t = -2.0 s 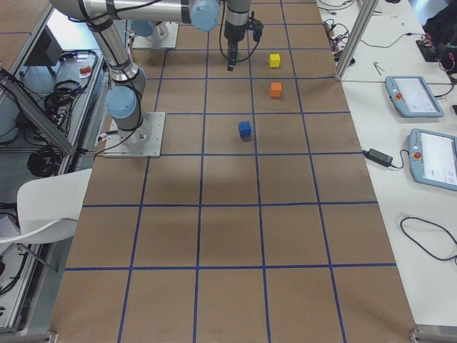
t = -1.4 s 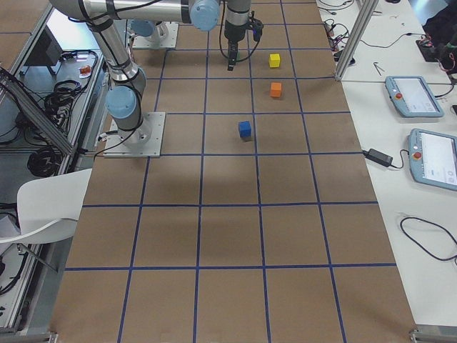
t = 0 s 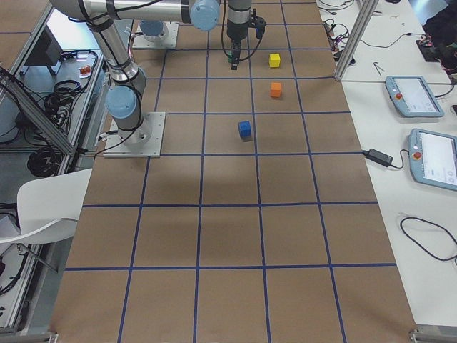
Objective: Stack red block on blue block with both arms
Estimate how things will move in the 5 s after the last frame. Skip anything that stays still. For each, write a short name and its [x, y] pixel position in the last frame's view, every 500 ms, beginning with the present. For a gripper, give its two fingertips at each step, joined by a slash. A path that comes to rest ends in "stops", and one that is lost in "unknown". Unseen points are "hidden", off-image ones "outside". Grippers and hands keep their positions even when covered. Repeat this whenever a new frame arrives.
robot's left gripper: outside [237, 5]/[239, 13] [236, 17]/[237, 25] [236, 21]/[237, 29] [235, 21]/[237, 29] [235, 20]/[237, 28] [235, 23]/[236, 29] [243, 19]/[243, 24] [251, 29]/[251, 34] [248, 53]/[249, 59] [253, 63]/[253, 69]

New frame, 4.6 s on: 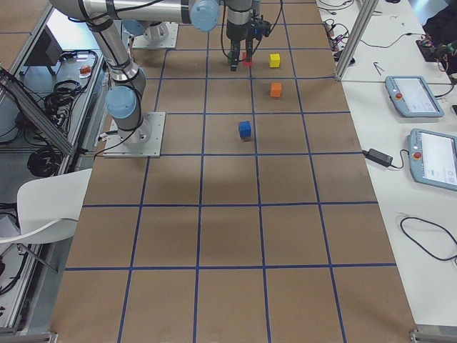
red block: [247, 59] [250, 66] [253, 73] stops
robot's left gripper: [249, 56]/[249, 62] [253, 64]/[253, 70] [254, 66]/[254, 73] [259, 45]/[260, 55] [256, 10]/[257, 19] outside stops
robot's right gripper: [234, 56]/[233, 70] [234, 56]/[233, 70] [235, 57]/[234, 71] [236, 57]/[236, 71] [239, 66]/[239, 80] [244, 64]/[245, 79] [253, 61]/[256, 75] [254, 63]/[258, 76] stops

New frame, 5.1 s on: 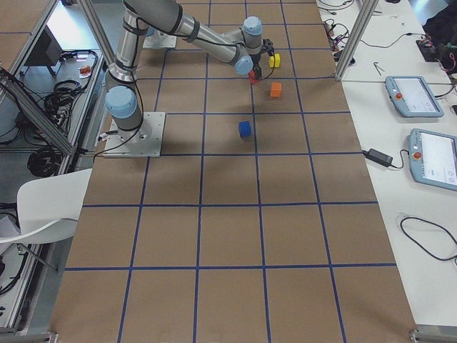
red block: [254, 76] [254, 74] [253, 70] [248, 79] [245, 91] [244, 108] [243, 114] [242, 118] stops
robot's right gripper: [252, 67]/[257, 79] [253, 70]/[256, 78] [253, 68]/[256, 76] [248, 73]/[249, 82] [246, 86]/[248, 95] [246, 103]/[248, 112] [242, 114]/[244, 123] stops

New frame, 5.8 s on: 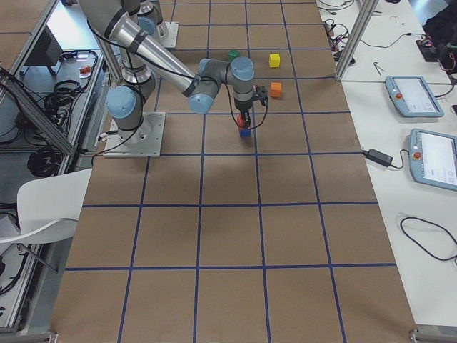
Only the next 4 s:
robot's right gripper: [244, 117]/[246, 127] [244, 117]/[246, 127] [243, 115]/[246, 128] [245, 111]/[248, 126] [241, 97]/[241, 114] [240, 63]/[240, 78] [231, 45]/[231, 60] [222, 47]/[221, 62] [223, 48]/[222, 63]

